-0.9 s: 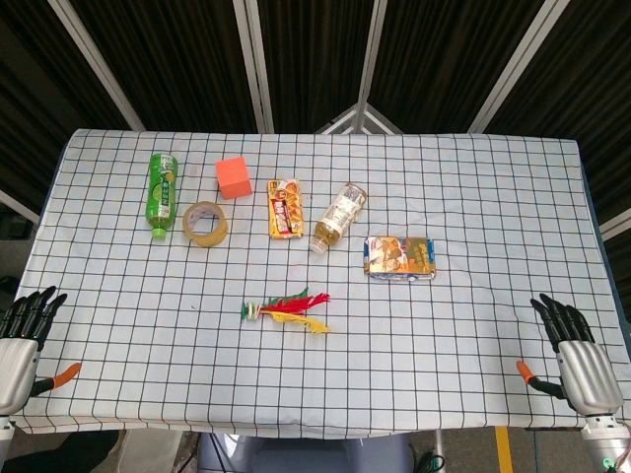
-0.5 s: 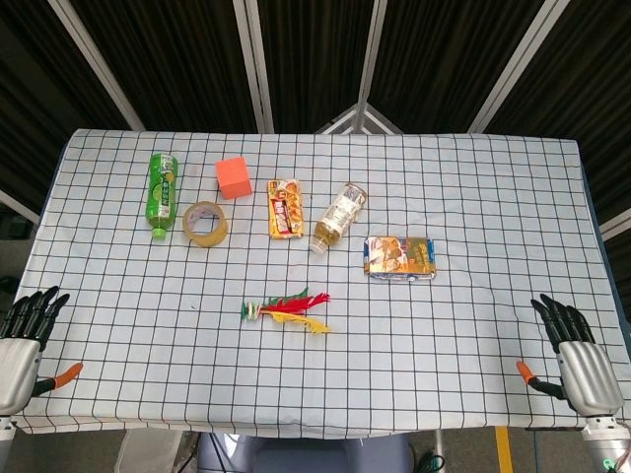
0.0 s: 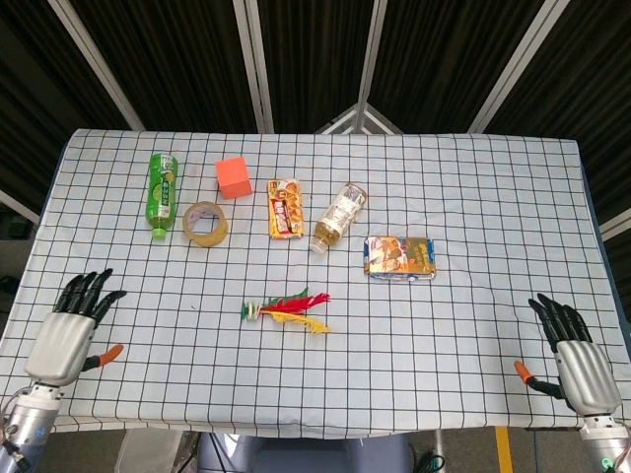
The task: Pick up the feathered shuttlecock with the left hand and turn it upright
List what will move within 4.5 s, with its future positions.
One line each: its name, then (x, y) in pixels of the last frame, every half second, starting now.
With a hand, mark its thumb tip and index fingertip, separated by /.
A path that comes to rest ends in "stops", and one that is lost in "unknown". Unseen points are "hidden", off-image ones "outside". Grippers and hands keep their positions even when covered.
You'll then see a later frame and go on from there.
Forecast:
feathered shuttlecock: (285, 311) (285, 311) (285, 311) (285, 311) (285, 311) (284, 312) (271, 305) (246, 295) (228, 295) (225, 300)
left robot hand: (122, 346)/(126, 293) (217, 333)/(225, 298) (273, 328)/(284, 301) (285, 326)/(297, 300) (284, 322)/(294, 303) (281, 320)/(291, 304) (265, 308)/(269, 295) (238, 299)/(238, 286) (204, 307)/(200, 264) (184, 317)/(176, 245)

